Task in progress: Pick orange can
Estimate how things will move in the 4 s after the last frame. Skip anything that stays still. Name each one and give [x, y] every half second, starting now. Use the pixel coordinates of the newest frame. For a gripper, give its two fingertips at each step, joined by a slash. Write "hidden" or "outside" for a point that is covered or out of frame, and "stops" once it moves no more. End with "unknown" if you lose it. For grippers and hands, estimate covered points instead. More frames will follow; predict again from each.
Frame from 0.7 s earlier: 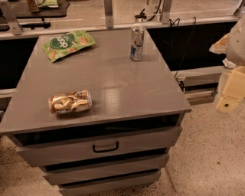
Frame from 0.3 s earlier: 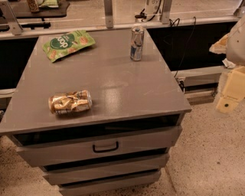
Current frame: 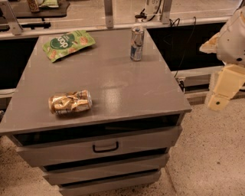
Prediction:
crushed orange can: [70, 103] [70, 103] [70, 103] [70, 103] [70, 103] [69, 105] [69, 107] [70, 97] [76, 84]
robot gripper: [212, 113]/[209, 97] [160, 113]/[159, 96] [118, 113]/[119, 96] [88, 116]/[90, 99] [69, 123]/[73, 104] [65, 122]/[68, 105] [60, 121]/[64, 106] [60, 110]/[63, 96] [64, 94]/[67, 81]

